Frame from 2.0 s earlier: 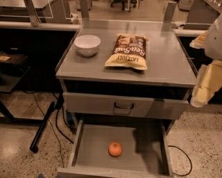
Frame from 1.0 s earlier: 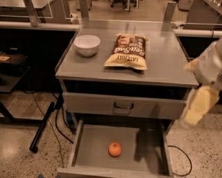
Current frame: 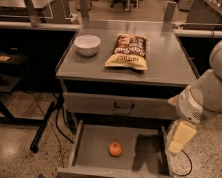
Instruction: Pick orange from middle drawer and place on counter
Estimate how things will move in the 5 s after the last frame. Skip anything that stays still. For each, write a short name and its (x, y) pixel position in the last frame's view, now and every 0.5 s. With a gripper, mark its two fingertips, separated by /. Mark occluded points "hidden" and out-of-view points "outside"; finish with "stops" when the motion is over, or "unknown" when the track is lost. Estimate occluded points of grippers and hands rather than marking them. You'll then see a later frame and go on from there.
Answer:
robot gripper with yellow fingers: (170, 154)/(168, 102) (158, 162)/(157, 112) (149, 166)/(149, 119) (142, 169)/(143, 125) (134, 172)/(137, 130) (128, 172)/(133, 132) (122, 171)/(129, 134) (122, 172)/(129, 135) (120, 171)/(127, 135) (118, 170)/(125, 134) (115, 168)/(123, 134)

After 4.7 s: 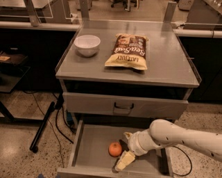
robot gripper with yellow fingers: (117, 169)/(124, 133) (114, 168)/(122, 134) (111, 166)/(120, 135) (108, 167)/(119, 136) (104, 163)/(116, 134) (106, 163)/(117, 135) (106, 161)/(116, 136) (106, 157)/(113, 139) (106, 154)/(111, 141) (107, 154)/(111, 142) (110, 152)/(115, 140)

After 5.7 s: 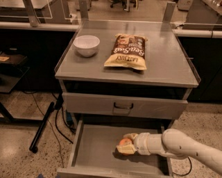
orange: (126, 146) (138, 141) (143, 138) (149, 133) (160, 119) (164, 114) (170, 108) (177, 102) (184, 97) (188, 75) (186, 59)
robot gripper with yellow fingers: (117, 147)/(123, 136) (128, 142)/(136, 131) (132, 139)/(140, 127) (138, 133)/(147, 122) (148, 119)/(157, 108) (151, 113)/(161, 102) (157, 107)/(167, 96) (163, 102)/(175, 90) (170, 96)/(182, 84) (173, 74)/(187, 62) (172, 57)/(186, 46)

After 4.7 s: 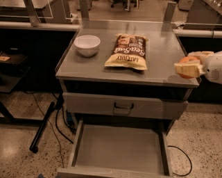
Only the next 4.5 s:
orange: (189, 67) (186, 59) (182, 52) (177, 48) (174, 54) (172, 59) (170, 64) stops
robot gripper with yellow fingers: (174, 66)/(188, 55) (172, 57)/(186, 46) (169, 50)/(183, 41) (166, 46)/(179, 38) (164, 51)/(176, 44) (162, 56)/(174, 50) (161, 59)/(173, 54) stops

